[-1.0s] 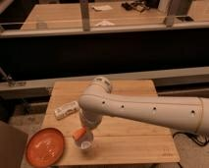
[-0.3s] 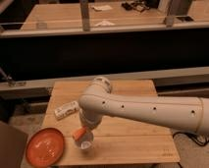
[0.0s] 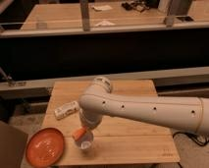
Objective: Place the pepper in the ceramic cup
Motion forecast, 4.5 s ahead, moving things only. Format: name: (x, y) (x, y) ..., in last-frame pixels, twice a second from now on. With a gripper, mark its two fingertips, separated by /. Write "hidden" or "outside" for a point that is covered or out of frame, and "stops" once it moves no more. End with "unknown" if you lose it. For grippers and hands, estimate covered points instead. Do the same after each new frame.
orange-red pepper: (80, 133) (80, 133) (80, 133) (80, 133) (81, 136) (82, 140) (84, 144) stops
robot's right gripper: (88, 134)/(83, 128) (88, 134)/(82, 127) (89, 135)/(82, 126) (90, 136)/(81, 125) (88, 134)/(83, 128) (91, 137)/(79, 123) (93, 140)/(76, 119) stops

